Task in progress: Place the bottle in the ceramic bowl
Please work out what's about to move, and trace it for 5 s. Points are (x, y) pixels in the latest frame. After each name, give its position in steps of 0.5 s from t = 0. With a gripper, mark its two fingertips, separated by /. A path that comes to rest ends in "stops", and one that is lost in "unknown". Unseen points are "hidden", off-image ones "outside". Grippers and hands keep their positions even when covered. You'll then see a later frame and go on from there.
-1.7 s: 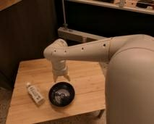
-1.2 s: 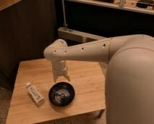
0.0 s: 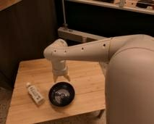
robot's right gripper: (54, 80)/(69, 79) (54, 80)/(69, 79) (54, 80)/(69, 79) (54, 80)/(69, 79) (54, 80)/(69, 79) (54, 80)/(69, 79) (54, 80)/(69, 79) (54, 80)/(69, 78) (47, 71)/(61, 67) (37, 71)/(50, 63) (27, 79)/(40, 69)

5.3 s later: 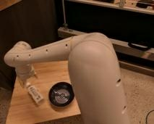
small white plastic bottle: (35, 94) (35, 94) (35, 94) (35, 94) (36, 94) (36, 93) (37, 89) (42, 82) (51, 77) (55, 79) (57, 83)
robot's right gripper: (20, 87)/(35, 77) (20, 95)/(33, 84) (23, 92)/(36, 81) (23, 92)/(35, 82) (26, 94)/(37, 84) (30, 94)/(36, 89) (33, 88)/(34, 87) (39, 78)/(40, 77) (50, 72)/(51, 71) (54, 76)/(55, 75) (55, 79)/(58, 78)

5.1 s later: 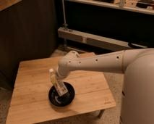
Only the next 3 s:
small white plastic bottle: (58, 83) (60, 86) (61, 89) (61, 93) stops
robot's right gripper: (54, 80)/(58, 78) (51, 85)/(63, 77) (51, 88)/(65, 79) stops

